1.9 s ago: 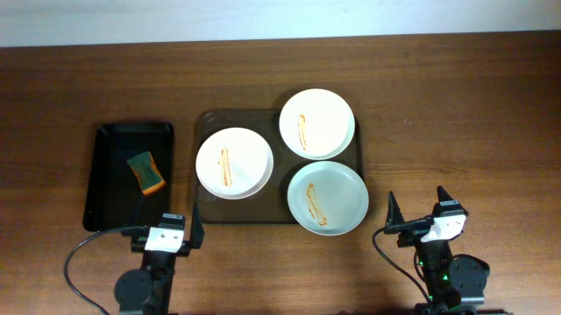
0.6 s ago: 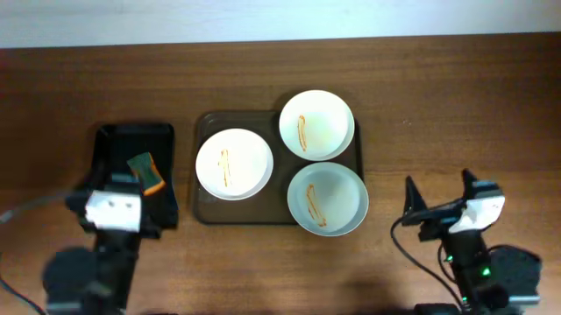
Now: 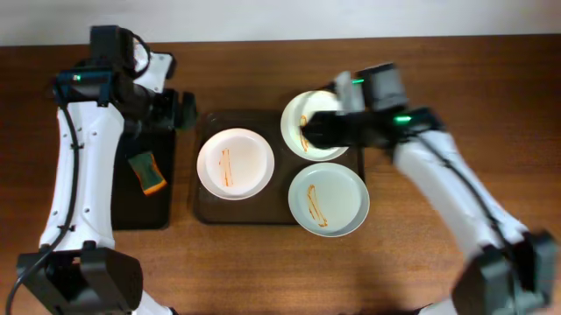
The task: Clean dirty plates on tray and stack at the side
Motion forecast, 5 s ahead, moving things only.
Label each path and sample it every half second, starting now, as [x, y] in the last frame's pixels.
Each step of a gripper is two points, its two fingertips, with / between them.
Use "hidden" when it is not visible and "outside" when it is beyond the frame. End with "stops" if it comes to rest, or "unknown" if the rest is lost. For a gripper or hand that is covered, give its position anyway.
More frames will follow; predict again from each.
green and orange sponge: [146, 172] [146, 172] [147, 171] [146, 160] [143, 135] [230, 153] [232, 171] [238, 159] [233, 146] [212, 129] [194, 109]
pale pink plate: [234, 163] [234, 163] [233, 163] [233, 163] [233, 163] [234, 164] [235, 164] [234, 165] [234, 165] [234, 165] [252, 153]
robot's left gripper: [151, 111]/[195, 114] [109, 120]/[153, 112] [143, 182]/[165, 174] [133, 171]/[154, 165] [143, 137]/[143, 137] [228, 156]/[228, 156] [233, 175]/[233, 175] [212, 175]/[212, 175] [215, 163]/[215, 163] [227, 159]/[227, 159] [188, 108]/[188, 108]
robot's right gripper: [300, 130]/[326, 129] [268, 157]/[271, 157] [270, 156]/[270, 156] [270, 156]/[270, 156] [269, 156]/[269, 156] [270, 160]/[270, 160] [270, 161]/[270, 161] [271, 162]/[271, 162] [271, 162]/[271, 162] [271, 162]/[271, 162] [296, 153]/[296, 153]

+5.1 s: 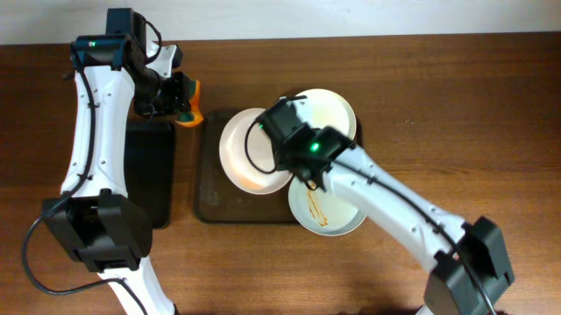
green and orange sponge: [190, 104] [192, 105] [193, 105] [193, 105] [206, 113] [204, 111] [204, 111] [204, 110] [204, 111] [211, 125] [227, 151]
pale pink plate: [257, 151] [259, 140] [362, 143] [416, 164] stops
pale blue plate: [328, 198] [328, 198] [328, 198] [328, 198] [328, 198] [328, 198] [295, 187] [251, 173] [249, 177] stops
robot's left gripper: [188, 108]/[188, 108] [190, 108]/[190, 108] [190, 108]/[190, 108] [190, 109]/[190, 109] [204, 115]/[204, 115] [202, 113]/[202, 113] [202, 113]/[202, 113] [202, 112]/[202, 112] [202, 111]/[202, 111] [204, 118]/[204, 118] [230, 171]/[230, 171]
robot's right gripper: [297, 143]/[297, 143] [286, 140]/[286, 140] [358, 136]/[358, 136] [451, 182]/[452, 183] [376, 185]/[395, 191] [367, 201]/[374, 202] [324, 206]/[325, 206] [278, 181]/[293, 185] [282, 173]/[290, 172] [282, 176]/[284, 177] [282, 179]/[282, 179]

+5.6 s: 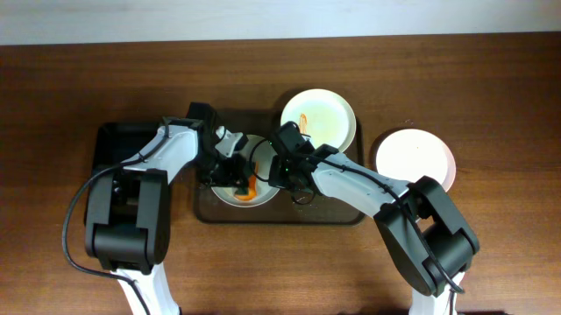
green and orange sponge: [246, 183] [225, 167] [242, 170] [215, 172] [227, 178] [226, 167] [214, 129] stops
pale blue plate: [246, 171] [239, 174] [241, 176] [241, 177] [240, 180] [238, 176] [243, 177] [275, 168] [319, 152] [381, 144] [418, 161]
robot's left gripper: [246, 184]/[246, 184] [220, 171]/[220, 171] [241, 169]/[241, 169] [219, 173]/[219, 173] [236, 191]/[236, 191] [221, 158]/[221, 158] [215, 123]/[215, 123] stops
robot's right gripper: [282, 178]/[282, 178] [278, 180]/[278, 180] [279, 180]/[280, 180] [279, 180]/[280, 180] [279, 181]/[280, 181] [279, 181]/[279, 181] [274, 184]/[275, 184] [331, 168]/[331, 168] [319, 155]/[320, 155] [430, 155]/[431, 155] [435, 172]/[448, 181]

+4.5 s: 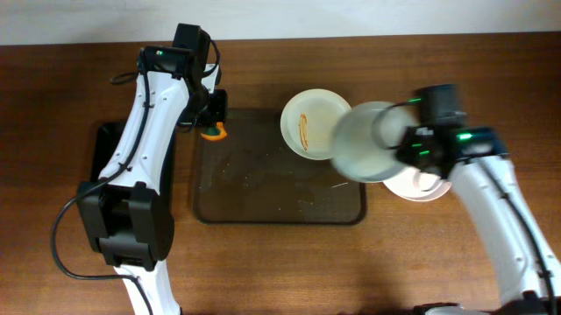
green and orange sponge: [214, 129] [214, 129] [214, 129] [214, 129] [214, 129] [214, 129] [224, 148] [233, 165] [231, 168] [237, 166] [248, 168]
pale blue plate: [374, 142] [419, 161] stops
cream white plate: [317, 124] [317, 124] [312, 135] [298, 149] [281, 156] [263, 164] [256, 167] [254, 168] stops
robot's left gripper: [214, 122]/[214, 122] [214, 122]/[214, 122] [214, 122]/[214, 122] [214, 122]/[214, 122] [214, 122]/[214, 122] [214, 122]/[214, 122] [215, 131]/[215, 131] [239, 169]/[239, 169] [240, 153]/[240, 153] [254, 180]/[254, 180] [231, 172]/[231, 172]
robot's right gripper: [414, 154]/[414, 154] [438, 173]/[451, 182] [343, 142]/[357, 147] [303, 187]/[310, 188] [289, 157]/[299, 156] [298, 167]/[298, 167] [291, 172]/[291, 172] stops

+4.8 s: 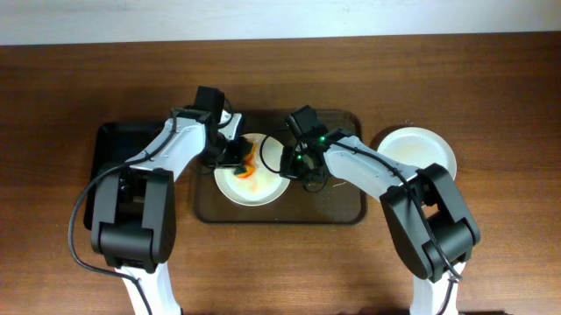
green and orange sponge: [246, 161] [252, 182] [231, 154] [227, 142] [223, 130] [222, 125] [222, 125] [201, 129] [166, 149] [138, 172] [138, 172]
cream white plate: [252, 169] [253, 171] [256, 163] [278, 150] [301, 138] [297, 139] [372, 146] [415, 156] [413, 161] stops
robot's left gripper: [242, 163]/[242, 163] [252, 183]/[252, 183] [225, 148]/[225, 148] [220, 115]/[220, 115] [221, 125]/[221, 125] [221, 125]/[221, 125] [221, 125]/[221, 125] [221, 125]/[221, 125] [135, 154]/[135, 154] [95, 149]/[138, 131] [87, 124]/[138, 106]
robot's right gripper: [290, 172]/[290, 172] [290, 173]/[290, 173] [289, 172]/[290, 172] [288, 170]/[288, 170] [345, 143]/[346, 143] [342, 135]/[343, 135] [406, 149]/[407, 149] [444, 173]/[456, 183] [398, 141]/[421, 151] [397, 144]/[420, 154] [447, 148]/[502, 161]

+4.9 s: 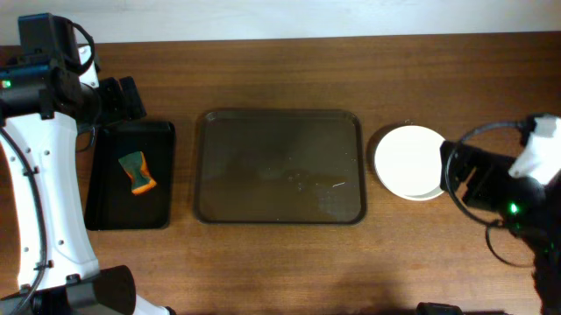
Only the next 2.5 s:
robot's left gripper: [87, 124]/[138, 106] [87, 124]/[138, 106] [88, 124]/[138, 107] [88, 124]/[138, 107] [54, 102]/[121, 89] [128, 194]/[182, 195]
robot's right gripper: [444, 143]/[496, 156] [431, 156]/[483, 162] [391, 192]/[432, 190] stops

